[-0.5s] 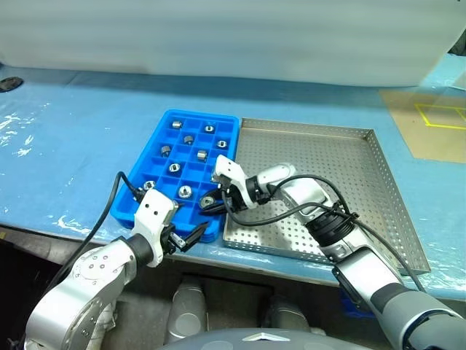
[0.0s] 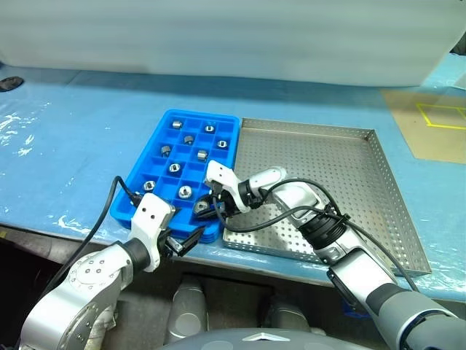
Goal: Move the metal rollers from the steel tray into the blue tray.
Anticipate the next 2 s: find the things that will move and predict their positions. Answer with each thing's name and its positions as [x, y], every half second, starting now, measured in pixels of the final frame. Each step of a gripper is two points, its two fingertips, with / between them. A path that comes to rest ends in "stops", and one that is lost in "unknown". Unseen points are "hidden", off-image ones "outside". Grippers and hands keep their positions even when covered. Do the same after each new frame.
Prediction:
metal roller: [202, 208] [195, 214] [188, 219] [182, 224] [177, 227]
left gripper: [206, 225]/[181, 208] [219, 209]/[197, 190] [233, 192]/[213, 173] [240, 182]/[221, 161] [242, 178]/[223, 154]
right gripper: [194, 217]/[194, 202] [216, 201]/[224, 186] [238, 185]/[254, 169] [256, 179]/[276, 162] [271, 179]/[293, 162]

